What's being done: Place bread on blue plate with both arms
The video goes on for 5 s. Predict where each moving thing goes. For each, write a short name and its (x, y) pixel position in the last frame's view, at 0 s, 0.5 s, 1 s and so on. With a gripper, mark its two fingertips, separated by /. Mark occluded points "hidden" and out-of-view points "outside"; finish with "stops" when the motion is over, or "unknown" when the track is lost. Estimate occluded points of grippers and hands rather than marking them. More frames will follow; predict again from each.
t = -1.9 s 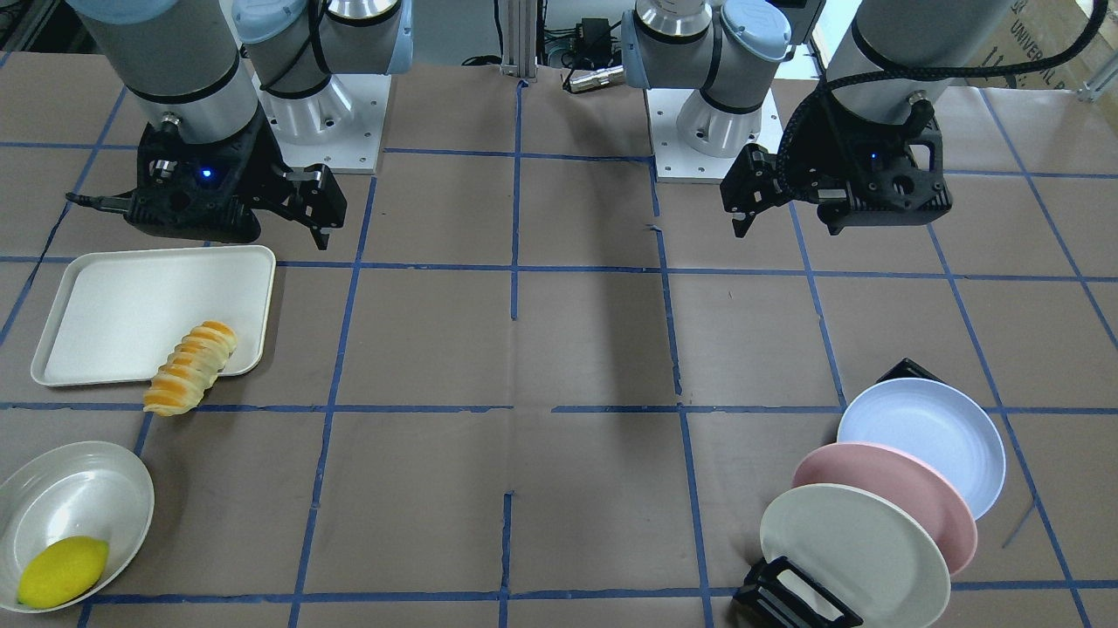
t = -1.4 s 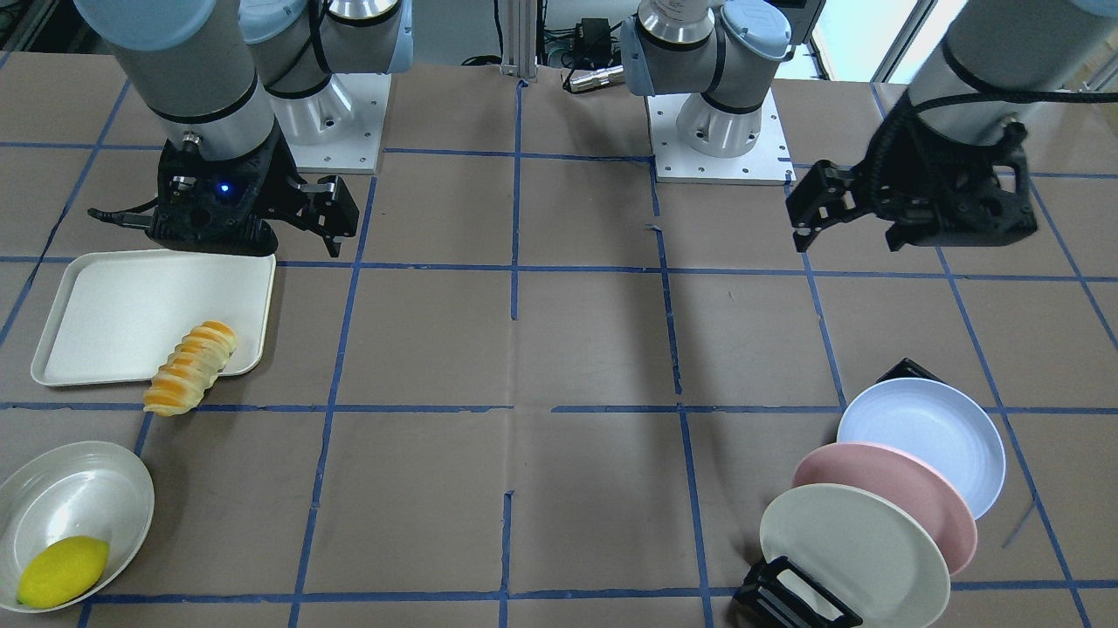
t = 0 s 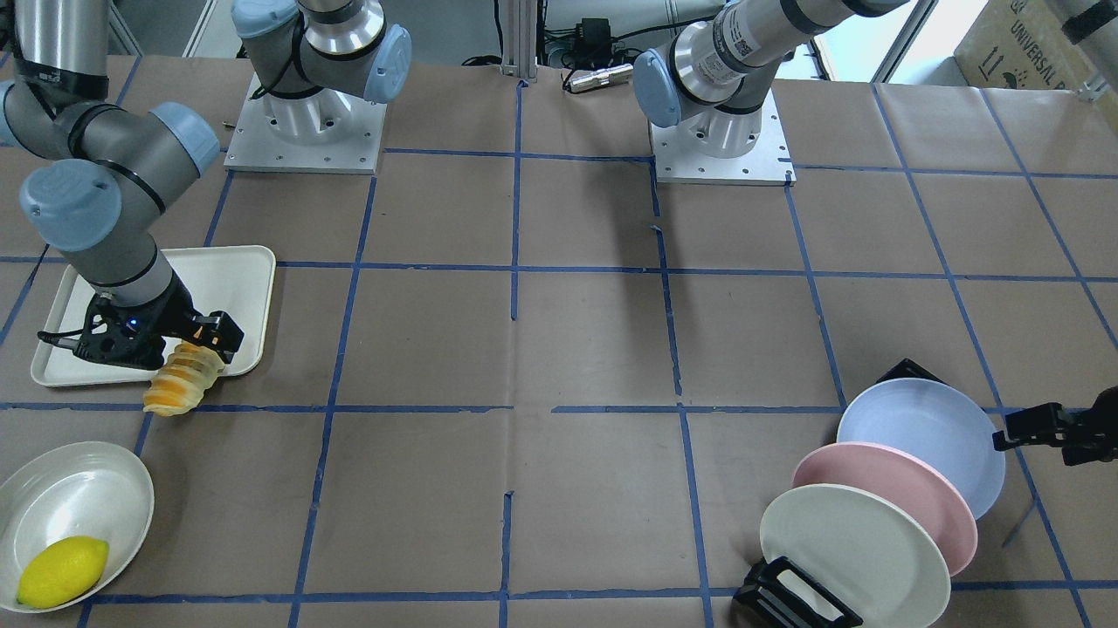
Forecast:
striped bread roll: (190, 366) (201, 355) (212, 345) (223, 334) (258, 326) (293, 319) (296, 319) (297, 319) (298, 319) (340, 338) (401, 364)
blue plate: (921, 448) (922, 443) (923, 438) (924, 433) (918, 378) (910, 321) (766, 317) (641, 333) (549, 386) (519, 406) (518, 410)
robot's left gripper: (1063, 455)/(999, 441) (1024, 465)/(971, 453) (993, 455)/(985, 454) (1000, 442)/(998, 442) (1031, 399)/(1029, 399) (996, 328)/(994, 328) (849, 305)/(847, 304) (712, 350)/(710, 350) (618, 413)/(616, 413) (584, 421)/(582, 421) (596, 426)/(583, 421)
robot's right gripper: (227, 358)/(163, 349) (226, 352)/(181, 345) (205, 333)/(197, 332) (238, 309)/(230, 308) (300, 288)/(293, 287) (311, 286)/(304, 286) (313, 287)/(305, 287) (314, 287)/(307, 287) (315, 287)/(308, 287) (321, 288)/(313, 288) (400, 326)/(393, 327)

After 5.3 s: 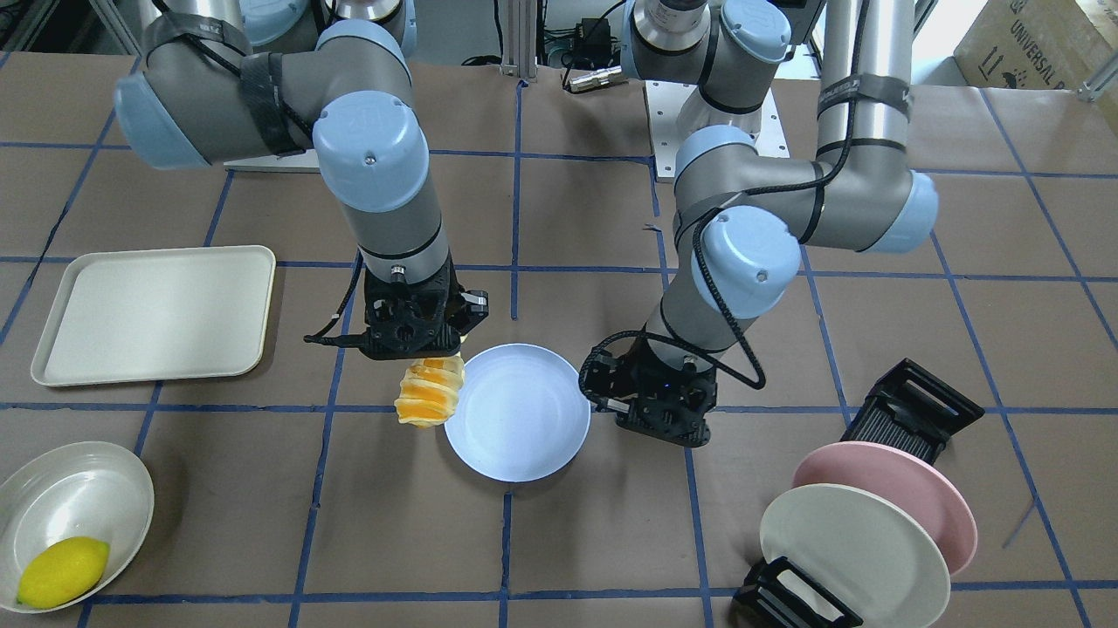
striped bread roll: (433, 379) (464, 391) (495, 404) stops
robot's left gripper: (645, 421)/(601, 408) (741, 351)/(666, 337) (782, 299)/(700, 288) (826, 274)/(743, 270) (838, 260)/(755, 259) stops
robot's right gripper: (440, 344)/(434, 345) (484, 368)/(476, 368) (511, 382)/(479, 384) (503, 394)/(435, 395) (432, 416)/(360, 416) (364, 411)/(287, 412) (293, 357)/(210, 354) (278, 311)/(193, 306) (294, 255)/(213, 249) (294, 267)/(206, 264) (295, 269)/(206, 267)

